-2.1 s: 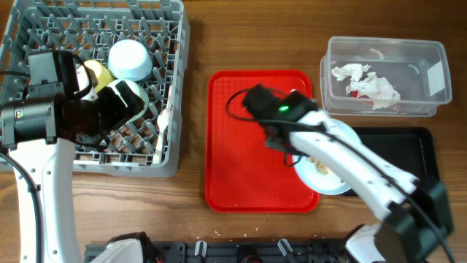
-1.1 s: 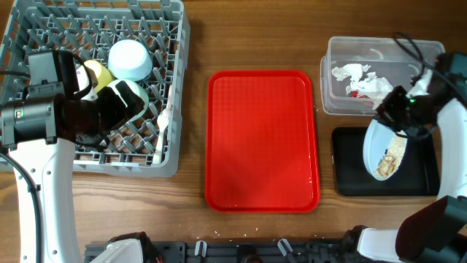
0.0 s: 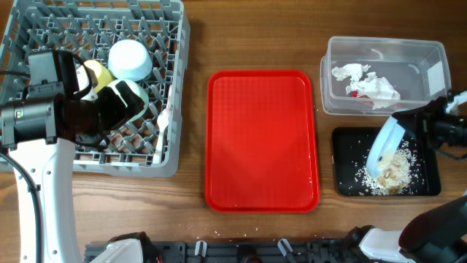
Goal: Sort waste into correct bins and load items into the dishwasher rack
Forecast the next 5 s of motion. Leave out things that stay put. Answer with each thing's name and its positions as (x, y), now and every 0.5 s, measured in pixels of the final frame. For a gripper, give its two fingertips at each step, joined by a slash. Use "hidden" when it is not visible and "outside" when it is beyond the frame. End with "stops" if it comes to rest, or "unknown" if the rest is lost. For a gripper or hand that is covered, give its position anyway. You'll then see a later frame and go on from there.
light blue plate: (385, 146) (392, 144) (383, 139) (378, 143) (374, 122) (298, 91) (184, 61) (166, 74) (156, 69) stops
robot's right gripper: (394, 115)/(394, 115) (399, 115)/(399, 115) (396, 115)/(396, 115) (397, 115)/(397, 115) (391, 110)/(391, 110) (298, 43)/(298, 43) (176, 50)/(176, 50) (164, 54)/(174, 63) (234, 43)/(250, 55) (292, 156)/(325, 163) (304, 175)/(342, 178)

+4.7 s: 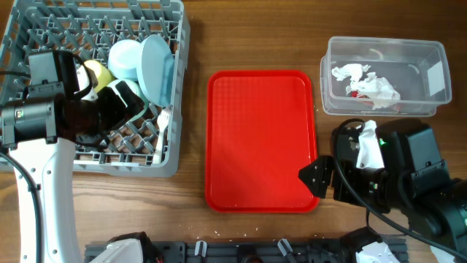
light blue plate: (156, 70) (156, 70) (156, 70) (156, 70) (156, 70) (156, 70) (156, 70) (156, 70) (156, 70) (154, 64) (155, 48)
grey dishwasher rack: (92, 86) (92, 86) (92, 86) (92, 86) (92, 86) (92, 86) (92, 86) (92, 86) (92, 86) (90, 81) (91, 72)
yellow cup: (96, 77) (96, 77) (96, 77) (96, 77) (96, 77) (96, 77) (96, 77) (96, 77) (96, 77) (95, 72) (96, 62)
light blue bowl: (130, 60) (130, 60) (130, 60) (130, 60) (130, 60) (130, 60) (130, 60) (130, 60) (130, 60) (127, 55) (127, 44)
pale green bowl: (125, 100) (125, 100) (125, 100) (125, 100) (125, 100) (125, 100) (125, 100) (125, 100) (125, 100) (125, 95) (128, 81)
white plastic cutlery: (162, 130) (162, 130) (162, 130) (162, 130) (162, 130) (162, 130) (162, 130) (162, 130) (162, 130) (162, 124) (168, 108)
robot's left gripper: (109, 128)/(142, 103) (109, 128)/(142, 103) (109, 128)/(142, 103) (109, 128)/(142, 103) (109, 128)/(142, 103) (109, 128)/(142, 103) (109, 128)/(142, 103) (108, 128)/(141, 103) (129, 172)/(157, 153) (139, 155)/(167, 147) (127, 138)/(160, 137)
robot's right gripper: (300, 174)/(336, 182) (305, 165)/(343, 164) (313, 162)/(350, 146) (303, 146)/(338, 130) (322, 138)/(361, 131) (331, 136)/(371, 131) stops

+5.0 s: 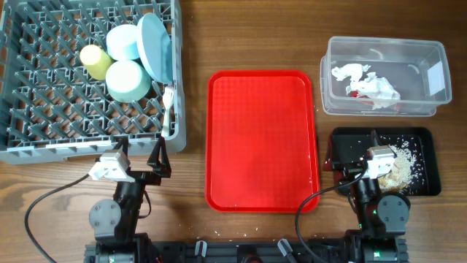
robot's left gripper: (127, 138)/(160, 137) (125, 137)/(160, 137) (126, 139)/(160, 138) (126, 139)/(160, 138) (139, 138)/(173, 142) (139, 138)/(173, 142) (139, 138)/(173, 142) (139, 138)/(173, 142) (139, 138)/(173, 142) (121, 140)/(158, 137) (126, 137)/(166, 141)

